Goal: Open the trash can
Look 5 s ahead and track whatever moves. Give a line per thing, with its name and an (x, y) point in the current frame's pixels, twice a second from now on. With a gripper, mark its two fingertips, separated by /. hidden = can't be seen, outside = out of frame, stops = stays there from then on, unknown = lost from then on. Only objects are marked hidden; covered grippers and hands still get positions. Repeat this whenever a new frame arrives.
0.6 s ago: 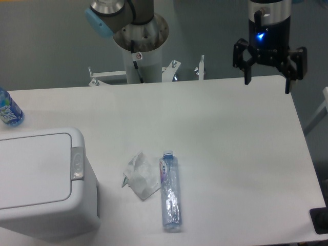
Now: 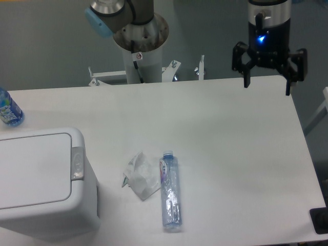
black two-finger gripper: (246, 87)/(288, 95) (223, 108)/(267, 110) (188, 128)/(232, 127) (138, 147)/(182, 147) (97, 163)/(142, 163) (90, 165)/(135, 165) (82, 166)/(127, 168) (76, 168)/(121, 170) (77, 170)/(121, 171) (83, 170)/(127, 171) (95, 168)/(141, 169)

